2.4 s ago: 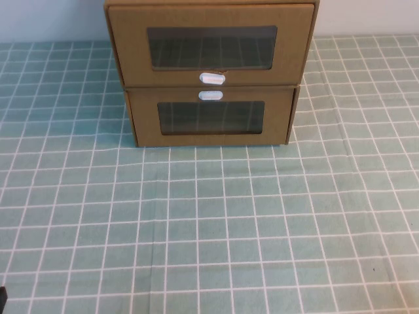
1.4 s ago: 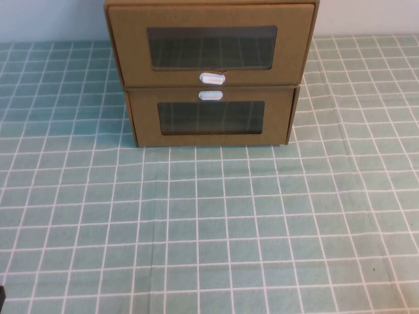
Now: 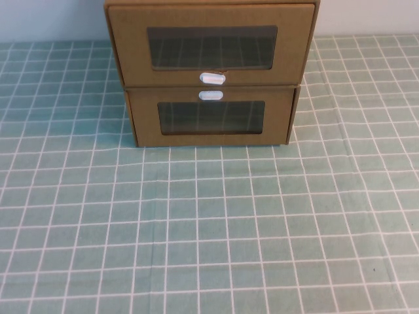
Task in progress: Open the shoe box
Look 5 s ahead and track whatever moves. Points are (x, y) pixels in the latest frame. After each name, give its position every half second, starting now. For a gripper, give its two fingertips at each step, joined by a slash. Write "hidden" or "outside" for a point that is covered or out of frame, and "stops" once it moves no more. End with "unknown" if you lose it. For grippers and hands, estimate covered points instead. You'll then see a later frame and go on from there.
brown cardboard shoe box drawer: (211, 44) (211, 44) (211, 44) (212, 46) (213, 48) (213, 48) (214, 49) (216, 54) stops
left gripper: outside outside (56, 88)/(54, 77) (113, 53)/(109, 46) (184, 11)/(179, 8) (198, 2)/(194, 0) (203, 2)/(199, 0) (206, 7)/(204, 1) stops
right gripper: outside outside outside outside (304, 92)/(278, 160) (256, 84)/(236, 138) (229, 76)/(214, 116) (228, 75)/(216, 103) (224, 77)/(216, 92) (221, 77)/(215, 87) (220, 79)/(214, 89)

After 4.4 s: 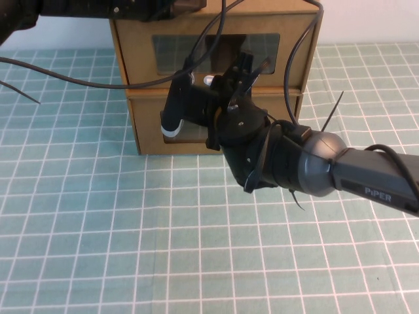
brown cardboard shoe box drawer: (215, 51) (215, 52) (216, 61) (220, 77) (223, 84) (218, 87) (214, 88) stops
right gripper: (221, 77)/(215, 87) (220, 78)/(214, 88) (222, 98)/(217, 108) (228, 135)/(223, 145) (252, 149)/(226, 170) (337, 121)/(336, 144) (388, 105)/(403, 128) outside outside outside outside

